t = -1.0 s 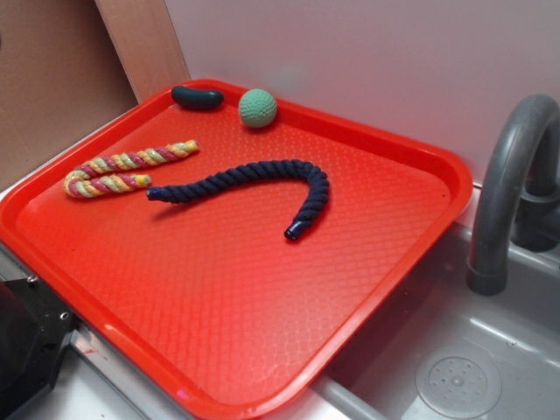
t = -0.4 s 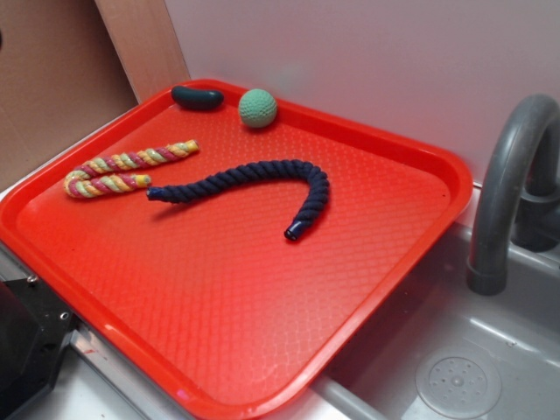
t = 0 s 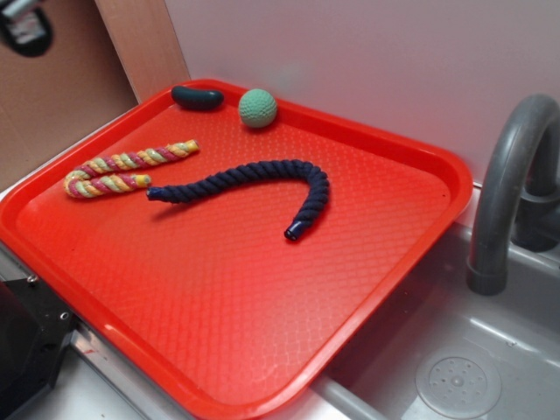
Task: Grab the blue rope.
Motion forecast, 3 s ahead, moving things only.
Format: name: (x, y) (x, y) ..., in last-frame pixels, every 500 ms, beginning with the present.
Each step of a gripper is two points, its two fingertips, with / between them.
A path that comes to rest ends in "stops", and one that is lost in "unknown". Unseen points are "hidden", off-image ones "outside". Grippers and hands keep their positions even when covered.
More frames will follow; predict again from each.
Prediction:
dark blue rope: (257, 172) (257, 172) (258, 173) (259, 173) (235, 135) (205, 88) (176, 40)
robot's right gripper: (6, 30)/(39, 44) (119, 38)/(147, 60) (190, 123)/(215, 154) (210, 171)/(233, 206) (221, 171)/(238, 197) (212, 173)/(223, 188) (149, 71)/(169, 78)

